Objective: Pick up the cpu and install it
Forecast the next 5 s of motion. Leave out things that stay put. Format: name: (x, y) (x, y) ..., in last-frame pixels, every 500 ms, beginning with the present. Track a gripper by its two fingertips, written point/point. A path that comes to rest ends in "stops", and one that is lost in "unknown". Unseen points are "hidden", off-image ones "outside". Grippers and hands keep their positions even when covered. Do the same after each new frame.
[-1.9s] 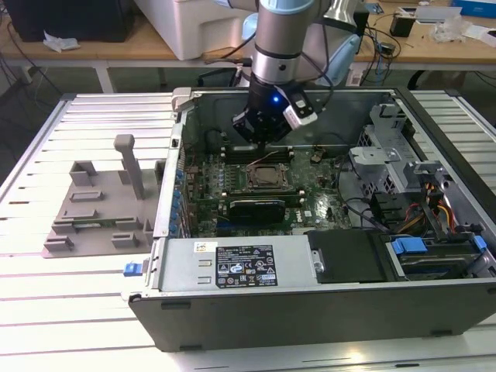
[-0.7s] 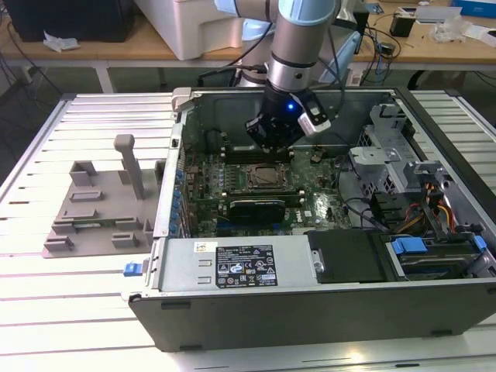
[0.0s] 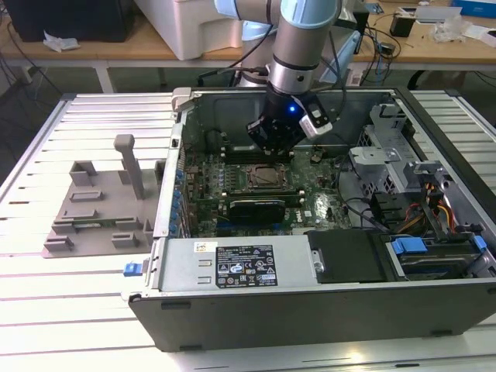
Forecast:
gripper: (271, 162)/(271, 162) (271, 162)/(271, 162) (273, 159)/(272, 159) (273, 168)/(273, 168) (273, 169)/(273, 169) (275, 156)/(275, 156) (276, 144)/(276, 144) (276, 143)/(276, 143) (277, 146)/(276, 146) (279, 159)/(278, 159) (272, 164)/(272, 164)

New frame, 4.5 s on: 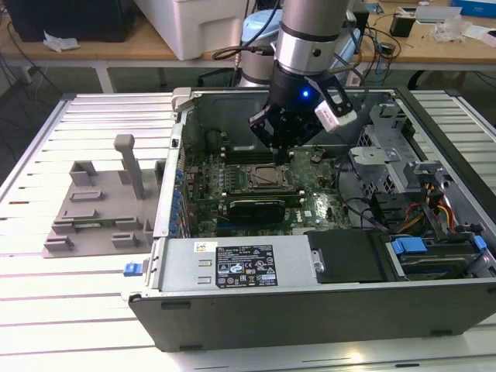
metal CPU socket lever: (265, 180) (265, 180) (265, 181) (265, 182) (265, 182) (264, 185) (264, 187) stops
gripper: (279, 159)/(278, 159) (272, 164)/(272, 164) (269, 169)/(268, 169) (265, 172)/(265, 172) (260, 178)/(259, 178) (253, 184)/(253, 184) (248, 188)/(247, 188) (245, 190)/(245, 190) (244, 189)/(244, 189) (245, 187)/(245, 187) (247, 182)/(246, 182)

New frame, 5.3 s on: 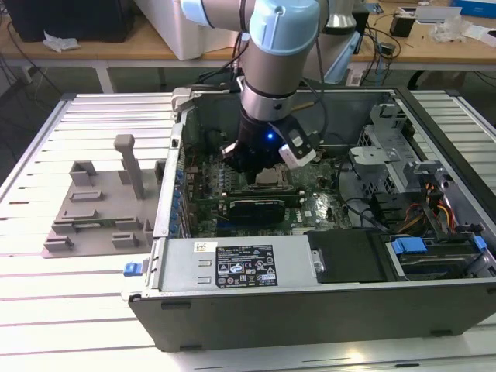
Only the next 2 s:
gripper: (250, 180)/(250, 180) (260, 181)/(260, 181) (267, 178)/(267, 178) (268, 169)/(268, 169) (269, 159)/(269, 159)

